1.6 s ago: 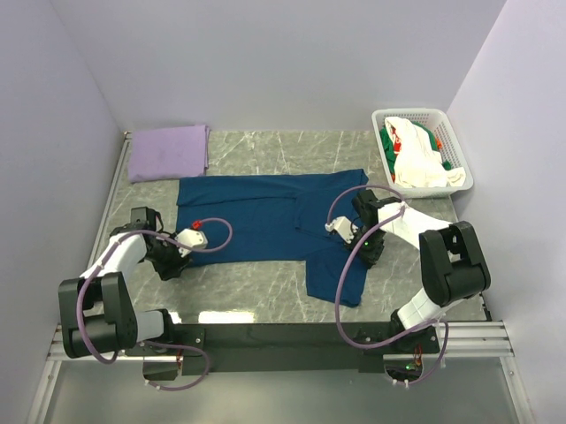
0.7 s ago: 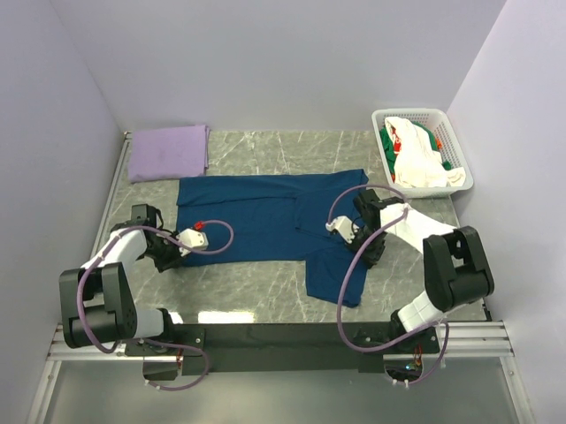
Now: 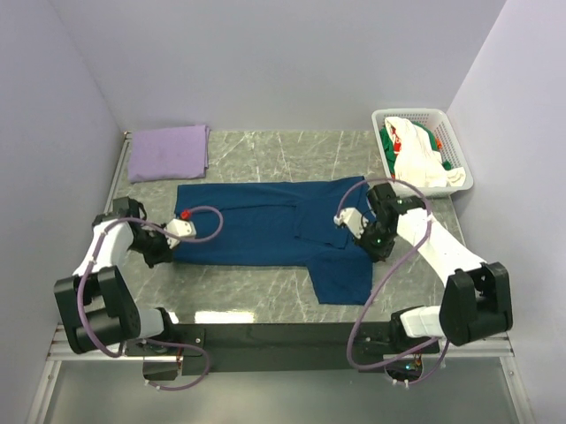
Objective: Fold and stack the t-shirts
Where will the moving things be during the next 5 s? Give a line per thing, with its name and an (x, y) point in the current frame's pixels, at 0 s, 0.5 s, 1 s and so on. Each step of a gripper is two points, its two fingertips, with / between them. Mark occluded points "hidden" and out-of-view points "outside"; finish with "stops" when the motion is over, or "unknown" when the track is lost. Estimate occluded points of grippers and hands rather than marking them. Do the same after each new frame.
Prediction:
dark blue t-shirt: (279, 232) (279, 223) (278, 213) (278, 212) (278, 212) (278, 212) (278, 220) (278, 234) stops
robot's left gripper: (172, 260)/(172, 260) (175, 238)/(175, 238) (176, 218)/(176, 218) (179, 214)/(182, 217) (174, 199)/(181, 205) (191, 222)/(196, 225) (187, 240)/(191, 244) (189, 234)/(197, 244) (286, 244)/(283, 262) (319, 272)/(314, 285) (330, 264)/(325, 275)
robot's right gripper: (373, 260)/(373, 260) (371, 223)/(371, 223) (366, 202)/(366, 202) (364, 202)/(365, 199) (363, 194)/(366, 191) (358, 217)/(360, 216) (365, 240)/(368, 239) (368, 247)/(374, 237) (381, 258)/(382, 242) (378, 259)/(374, 245) (377, 259)/(373, 247)

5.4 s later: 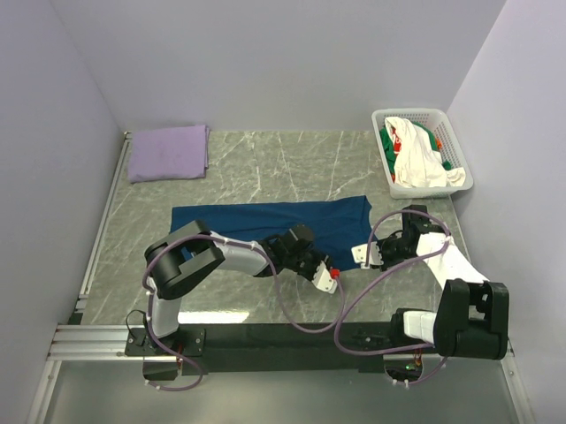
robot's left gripper: (331, 266)/(329, 272) (328, 270)/(328, 270) (326, 269)/(326, 269) (326, 270)/(326, 270) (324, 261)/(324, 261) (323, 213)/(323, 213) (319, 206)/(319, 206) (310, 200)/(310, 200) (291, 188)/(294, 195) (239, 159)/(245, 166) (223, 185)/(229, 192)
robot's right gripper: (375, 257)/(374, 253) (375, 254)/(375, 254) (375, 270)/(372, 259) (370, 267)/(367, 259) (368, 246)/(368, 246) (363, 220)/(363, 220) (358, 205)/(358, 205) (353, 192)/(353, 192) (349, 190)/(349, 190) (348, 194)/(348, 194) (348, 233)/(348, 233)

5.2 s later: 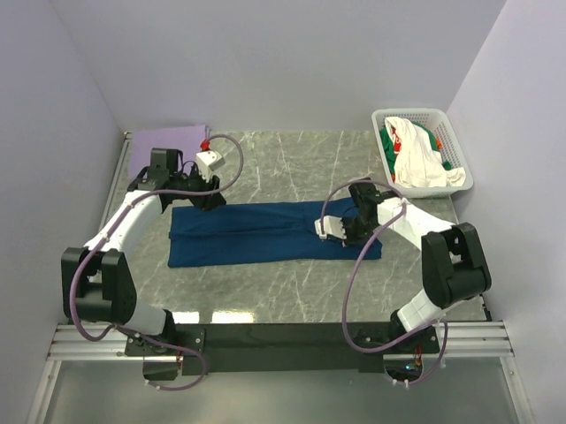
dark blue t-shirt: (276, 231) (276, 231) (276, 231) (273, 231) (267, 230) (265, 229) (266, 228) (272, 232) (281, 239) (288, 246) (287, 243)
robot's left gripper: (220, 195)/(226, 202) (211, 200)/(217, 205) (198, 217)/(202, 219) (194, 221)/(195, 222) (190, 258)/(190, 259) (214, 235)/(215, 238) (222, 236)/(222, 236) (248, 265)/(248, 265) (281, 274)/(281, 275) (259, 238)/(261, 240) (251, 236)/(253, 237)
robot's right gripper: (352, 242)/(352, 242) (353, 237)/(353, 237) (341, 231)/(346, 208) (334, 238)/(338, 236) (323, 195)/(327, 191) (315, 180)/(323, 173) (326, 198)/(329, 197) (320, 182)/(320, 182) (313, 183)/(314, 182) (312, 196)/(312, 196) (308, 195)/(308, 195)

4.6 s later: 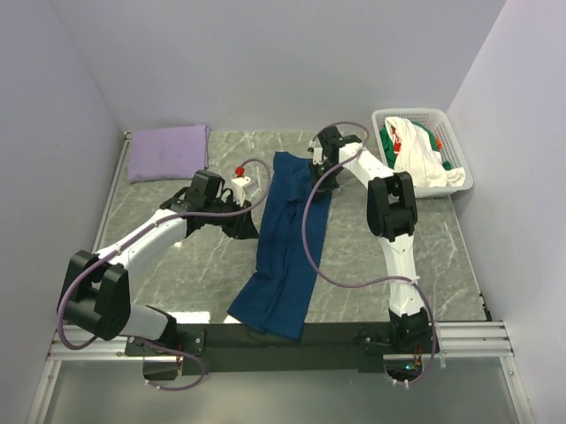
dark blue t-shirt: (288, 246) (286, 242) (285, 238) (283, 234) (283, 227) stops
robot's left gripper: (257, 234)/(259, 236) (249, 236)/(252, 237) (258, 229)/(260, 229) (268, 223)/(270, 223) (271, 224)/(272, 224) (276, 211)/(279, 211) (233, 184)/(248, 215) (233, 280)/(230, 299) (243, 294)/(236, 309) (245, 299)/(238, 310) (243, 303)/(243, 303)
robot's right gripper: (313, 202)/(313, 202) (306, 191)/(306, 191) (305, 189)/(306, 189) (301, 213)/(301, 213) (299, 186)/(299, 186) (303, 181)/(317, 176) (330, 197)/(350, 170) (331, 299)/(329, 279) (321, 321)/(311, 302) (310, 312)/(307, 306) (310, 309)/(310, 309)

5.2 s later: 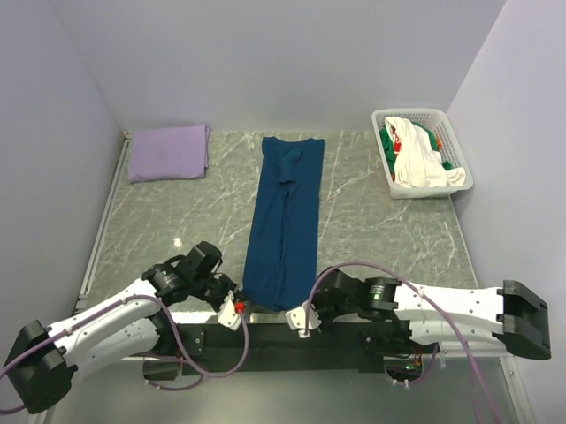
dark blue t-shirt: (285, 224) (286, 211) (287, 203) (287, 195) (288, 192) (289, 190) stops
robot's left gripper: (247, 299)/(247, 299) (248, 265)/(248, 265) (254, 232)/(254, 232) (256, 205)/(256, 205) (259, 193)/(259, 193) (262, 188)/(262, 188) (251, 172)/(252, 186) (263, 183)/(266, 187) (271, 194)/(274, 192) (267, 193)/(271, 192) (269, 230)/(272, 227)
robot's right gripper: (307, 306)/(307, 306) (314, 275)/(314, 275) (314, 241)/(314, 241) (312, 210)/(312, 210) (313, 194)/(313, 194) (316, 194)/(316, 194) (321, 182)/(322, 172) (302, 186)/(305, 184) (300, 206)/(303, 206) (306, 217)/(309, 218) (306, 234)/(309, 235)

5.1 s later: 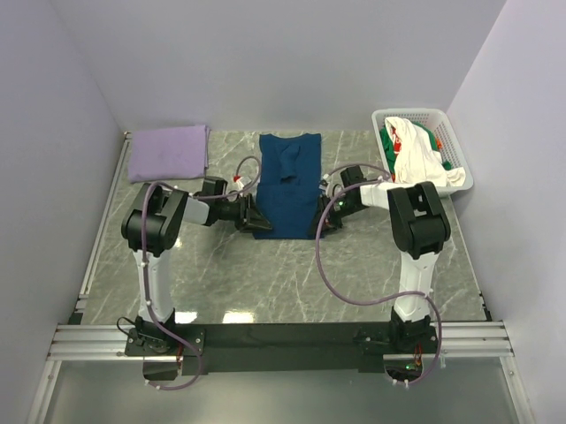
dark blue t-shirt: (289, 187) (289, 187) (289, 187) (289, 188) (290, 191) (285, 225) (279, 251) (279, 256) (279, 260) stops
robot's left gripper: (268, 230)/(271, 227) (247, 216)/(250, 226) (254, 234)/(252, 247) (259, 231)/(258, 236) (258, 237)/(258, 237) (254, 270)/(254, 270) (249, 279)/(249, 279) (248, 237)/(248, 237) (247, 233)/(247, 233) (244, 254)/(244, 255) (250, 226)/(250, 238)
robot's right gripper: (307, 234)/(310, 235) (322, 233)/(326, 222) (319, 245)/(318, 232) (317, 239)/(316, 233) (320, 238)/(320, 238) (321, 264)/(321, 264) (323, 275)/(323, 275) (312, 239)/(312, 239) (301, 231)/(301, 231) (305, 268)/(305, 268) (296, 227)/(299, 224)

